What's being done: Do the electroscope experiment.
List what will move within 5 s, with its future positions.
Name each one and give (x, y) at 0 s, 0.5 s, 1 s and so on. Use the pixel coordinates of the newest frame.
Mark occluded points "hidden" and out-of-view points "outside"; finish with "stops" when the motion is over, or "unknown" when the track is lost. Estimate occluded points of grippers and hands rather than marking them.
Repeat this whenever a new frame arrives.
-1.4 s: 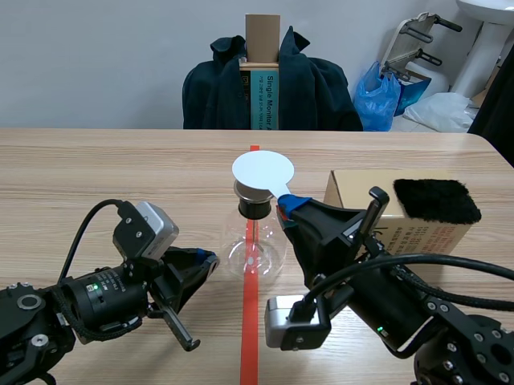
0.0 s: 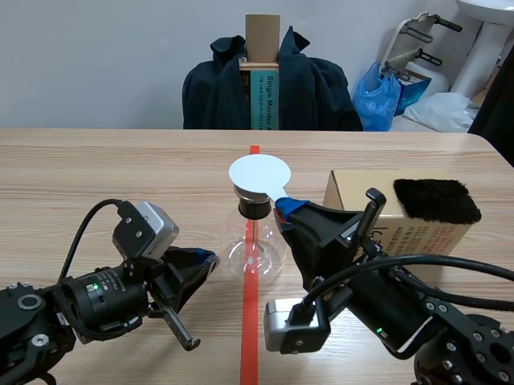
white round paddle with red-taped handle: (264, 182) (267, 181) (290, 172) (334, 163) (324, 166) (280, 177) (268, 180) (287, 175) (328, 164) (324, 166) (297, 170)
robot's right gripper: (283, 211) (283, 211) (302, 199) (343, 185) (331, 188) (292, 205) (280, 213) (299, 201) (339, 186) (336, 186) (293, 205)

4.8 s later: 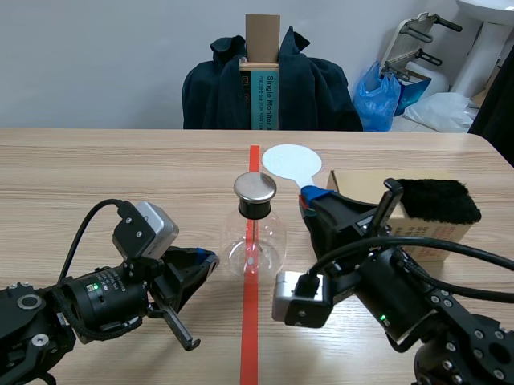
white round paddle with red-taped handle: (296, 171) (299, 170) (303, 169) (306, 168) (349, 157) (395, 87) (412, 159) (396, 175) (379, 191) (363, 208) (363, 208)
robot's left gripper: (216, 261) (216, 261) (216, 261) (216, 261) (216, 261) (216, 261) (215, 259) (200, 287) (198, 283) (189, 272) (174, 258)
robot's right gripper: (308, 197) (279, 214) (279, 214) (317, 193) (353, 178) (397, 110) (415, 180) (370, 223) (377, 222) (420, 239) (499, 134)

